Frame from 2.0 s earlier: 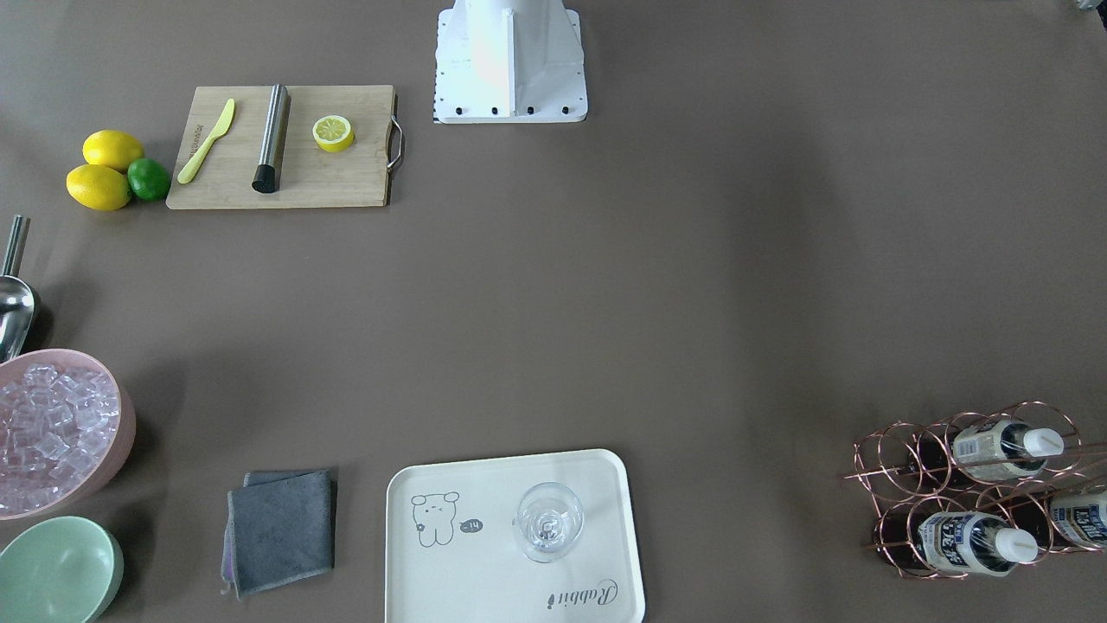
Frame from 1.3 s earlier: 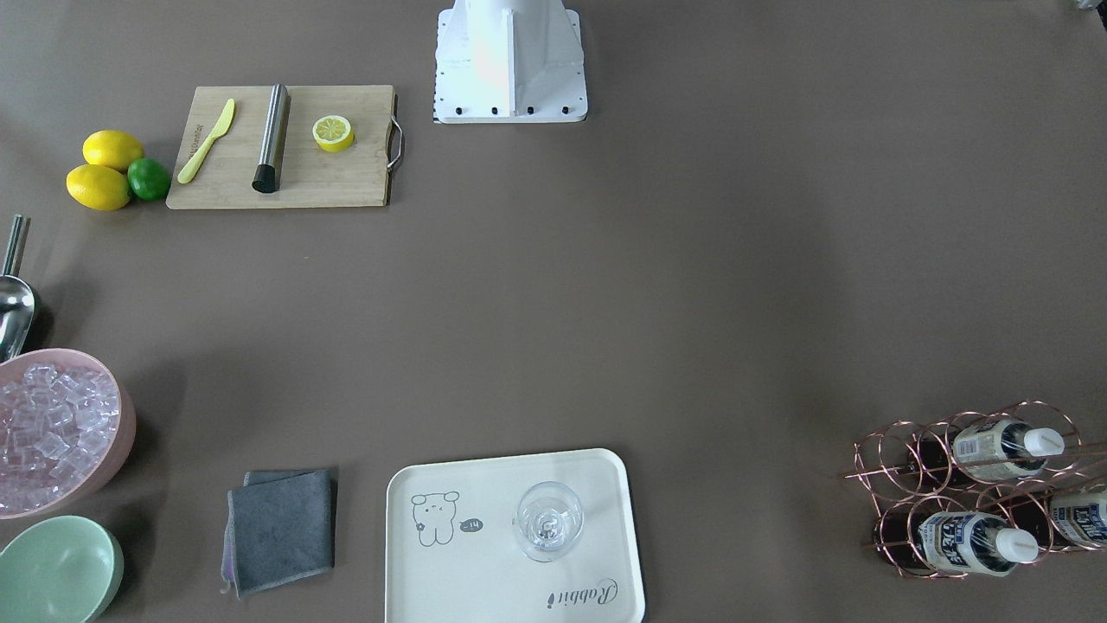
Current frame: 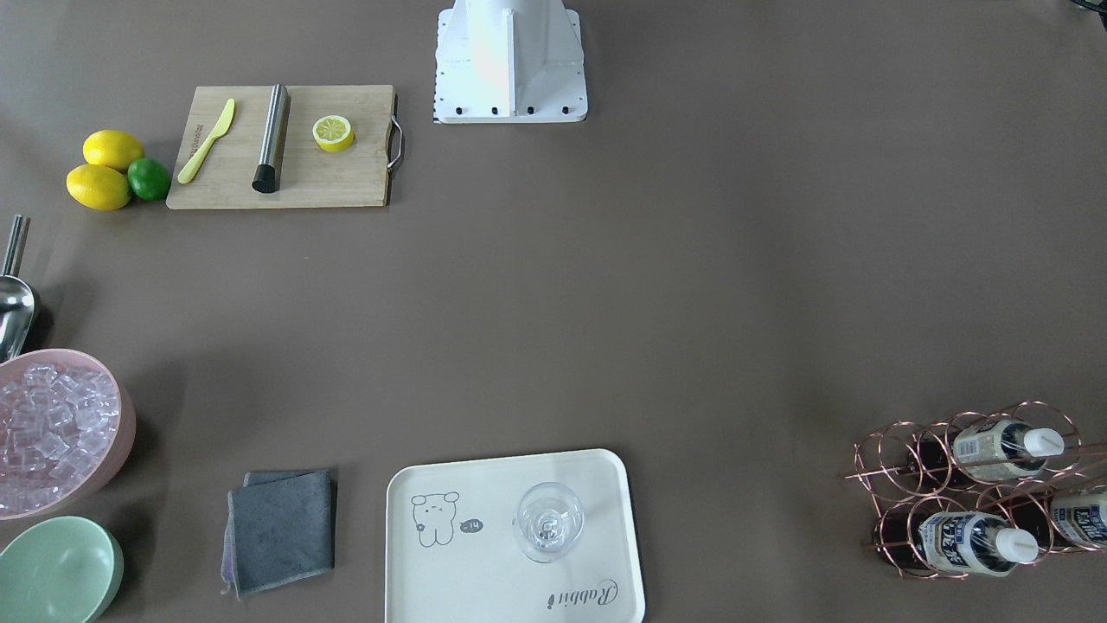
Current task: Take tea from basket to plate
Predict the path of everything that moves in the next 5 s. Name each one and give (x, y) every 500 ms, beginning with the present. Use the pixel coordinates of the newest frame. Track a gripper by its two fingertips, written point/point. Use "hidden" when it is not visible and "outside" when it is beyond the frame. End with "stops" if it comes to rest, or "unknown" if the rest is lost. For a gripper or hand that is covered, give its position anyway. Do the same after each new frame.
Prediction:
copper wire basket: (986, 490) (986, 490) (986, 490) (987, 490) (992, 484) (1002, 460) (1012, 436) (972, 362) (924, 280) (778, 246) (645, 221)
tea bottle with white cap: (957, 540) (957, 540) (957, 540) (959, 541) (967, 536) (985, 512) (1004, 488) (952, 412) (887, 327) (732, 290) (593, 262)
tea bottle with white cap: (982, 453) (982, 453) (982, 453) (985, 453) (993, 447) (1012, 421) (1032, 395) (979, 320) (913, 237) (775, 207) (647, 185)
tea bottle with white cap: (1072, 519) (1072, 519) (1072, 519) (1074, 519) (1078, 512) (1087, 487) (1095, 461) (1064, 380) (1025, 289) (867, 268) (723, 250)
robot's left gripper: outside outside outside outside outside outside outside outside (1073, 119)/(1053, 102) (823, 178)/(812, 161) (619, 152)/(613, 136)
robot's right gripper: outside outside outside outside outside outside outside outside outside outside (24, 327)/outside

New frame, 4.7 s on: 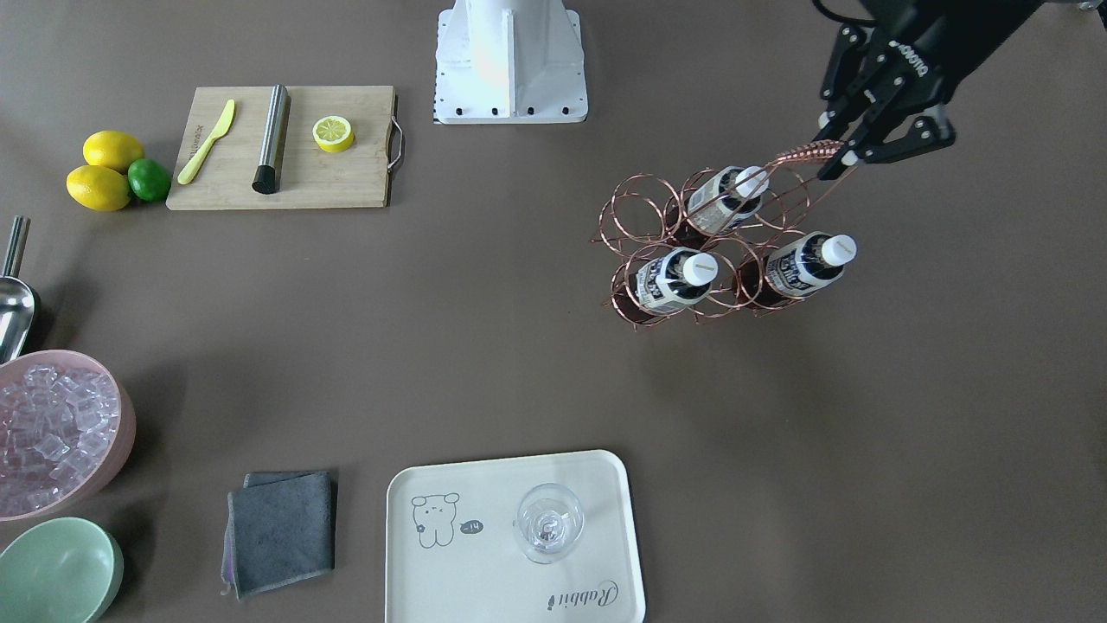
copper wire basket: (713, 241) (607, 210) (516, 184) (516, 191) (517, 197) (517, 201) stops
tea bottle with white cap: (664, 284) (553, 251) (456, 222) (455, 224) (454, 227) (454, 230) (455, 232) (452, 231) (446, 224) (438, 215) (416, 335)
tea bottle with white cap: (716, 204) (609, 175) (515, 150) (515, 157) (514, 164) (513, 169) (512, 171) (511, 173) stops
tea bottle with white cap: (794, 270) (684, 238) (588, 212) (585, 218) (583, 224) stops
robot's left gripper: (737, 179)/(728, 162) (582, 140)/(577, 124) (512, 119)/(507, 104) (508, 123)/(503, 108) (510, 146)/(506, 131) (517, 152)/(512, 137) stops
robot's right gripper: outside (81, 326)/(21, 306) (264, 329)/(201, 310) (345, 294)/(285, 270) (436, 247)/(376, 225) (469, 226)/(414, 207) (474, 223)/(428, 208) (466, 214)/(441, 206) (446, 190)/(421, 181) (420, 224)/(393, 212) (398, 388)/(368, 374)

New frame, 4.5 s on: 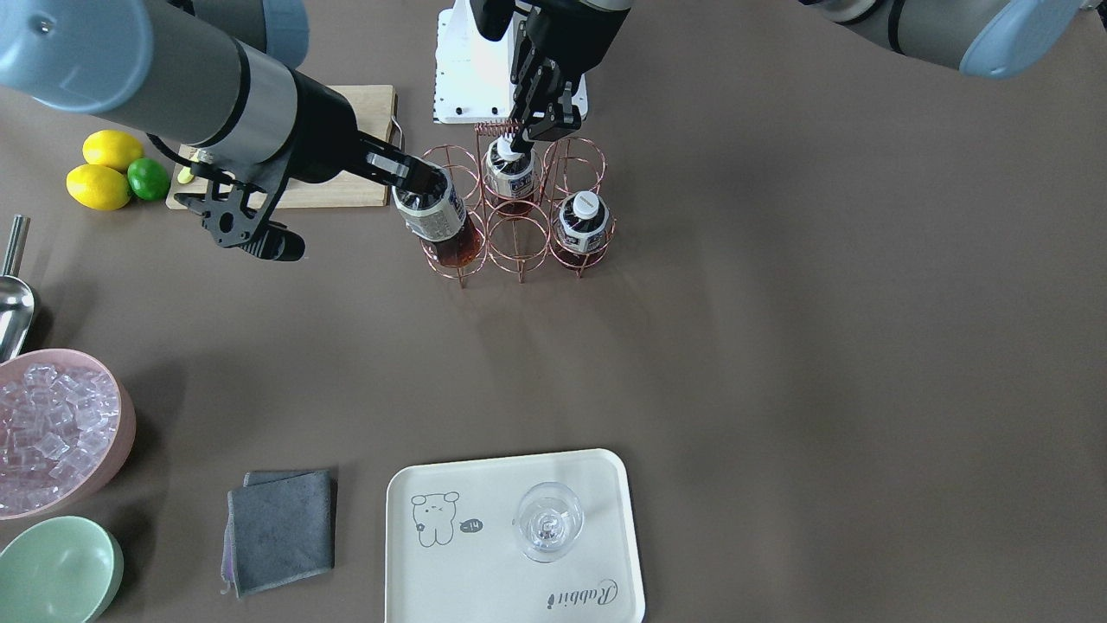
copper wire basket: (514, 204) (509, 206) (504, 207) (484, 233) (567, 258) (678, 283) (790, 308) (829, 347) (856, 388) (883, 429) (884, 443)
tea bottle with white cap: (438, 215) (414, 346) (391, 478) (403, 508) (416, 507) (428, 503) (439, 499) stops
tea bottle with white cap: (509, 175) (506, 178) (504, 181) (485, 207) (568, 230) (677, 251) (786, 272) (829, 310) (859, 350) (890, 391) (890, 406)
tea bottle with white cap: (581, 228) (581, 229) (581, 230) (563, 261) (652, 286) (770, 309) (887, 332) (926, 378) (951, 427) (977, 477) (977, 494)
robot's left gripper: (520, 156)/(516, 141) (519, 157)/(514, 142) (519, 145)/(515, 130) (528, 119)/(524, 104) (587, 115)/(580, 99) (732, 147)/(720, 131) (928, 200)/(912, 183) (1012, 240)/(996, 222) (1055, 313)/(1040, 292) (1072, 388)/(1059, 366) (1072, 407)/(1059, 383)
robot's right gripper: (420, 236)/(393, 223) (396, 399)/(366, 386) (385, 479)/(354, 471) (405, 497)/(373, 493) (437, 500)/(404, 499) (468, 492)/(406, 491) (459, 432)/(370, 438) (324, 344)/(237, 354) (56, 241)/outside outside outside

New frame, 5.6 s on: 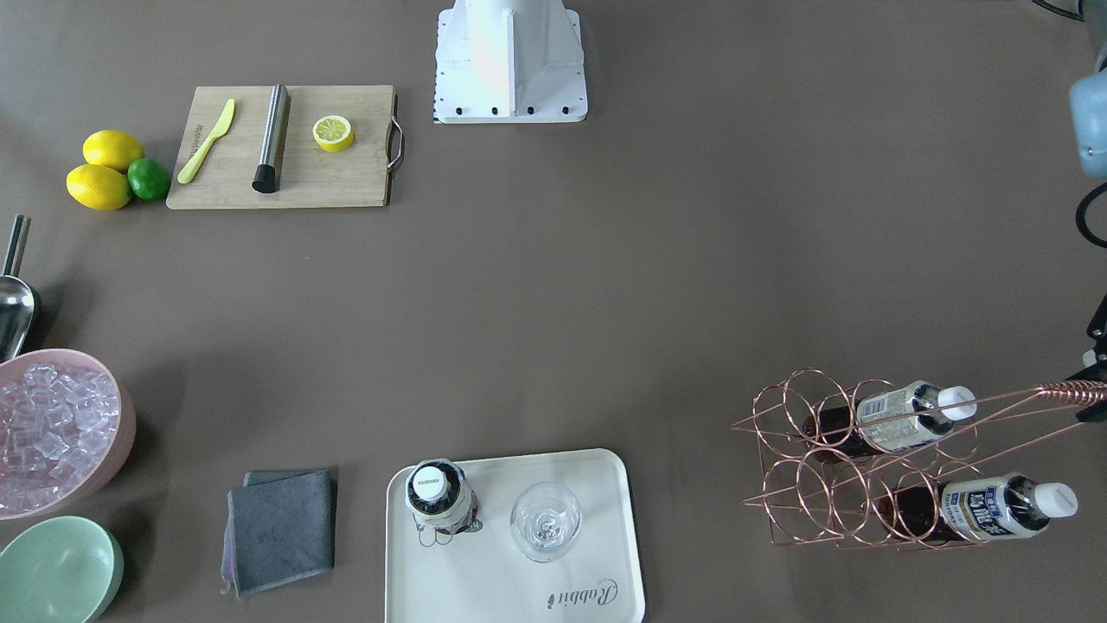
copper wire basket: (882, 457) (914, 488) (920, 487) (913, 508) stops
tea bottle with white cap: (887, 421) (913, 446) (921, 447) (909, 467) (896, 469) stops
tea bottle with white cap: (974, 510) (1005, 523) (1010, 529) (1011, 532) (1002, 531) stops
robot's left gripper: (1083, 434)/(1070, 410) (1104, 456)/(1089, 433) outside/(1100, 456) outside/(1100, 456) outside/(1093, 430) outside/(1104, 421) outside outside outside outside outside

